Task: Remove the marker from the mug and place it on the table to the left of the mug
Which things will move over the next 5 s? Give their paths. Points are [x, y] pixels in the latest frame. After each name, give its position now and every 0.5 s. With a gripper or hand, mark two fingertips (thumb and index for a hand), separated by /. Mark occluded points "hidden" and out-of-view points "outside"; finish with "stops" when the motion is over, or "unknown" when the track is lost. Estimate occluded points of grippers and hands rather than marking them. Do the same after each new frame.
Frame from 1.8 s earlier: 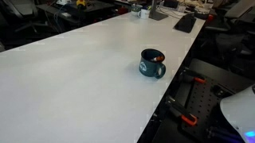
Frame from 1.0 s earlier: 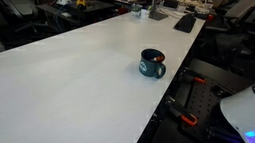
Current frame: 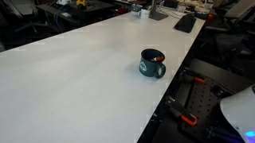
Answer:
gripper: outside outside outside outside [151, 4]/[142, 14] [148, 16]/[139, 25] [149, 23]/[142, 30] [139, 12]/[128, 15] [143, 21]/[132, 26] [164, 31]/[154, 40] [172, 38]/[161, 48]

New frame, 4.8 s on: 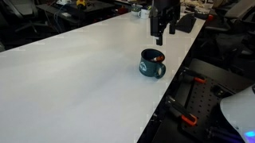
dark green mug: [152, 64] [152, 64] [152, 64] [152, 64] [152, 64] [152, 63] [150, 60] [143, 56] [138, 53] stops
orange-capped white marker: [154, 60] [154, 60] [154, 60] [154, 60] [154, 60] [154, 59] [151, 56] [142, 40] [131, 27] [129, 32] [135, 46]
gripper: [171, 34]/[160, 45] [173, 41]/[162, 52] [171, 43]/[160, 54] [168, 46]/[158, 56] [165, 51]/[157, 59] [160, 56]/[158, 59] [159, 56]/[157, 58] [147, 37]/[145, 39] [139, 18]/[137, 19] [138, 29]/[136, 30] [145, 41]/[144, 43]

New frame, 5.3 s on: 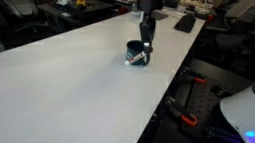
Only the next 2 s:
orange-capped white marker: [139, 56] [147, 69] [152, 78] [152, 78] [152, 75]
human hand: outside outside outside [222, 29]/[223, 33] [216, 29]/[217, 32]
gripper: [148, 51]/[147, 53] [153, 61]/[153, 63] [155, 61]/[154, 65] stops

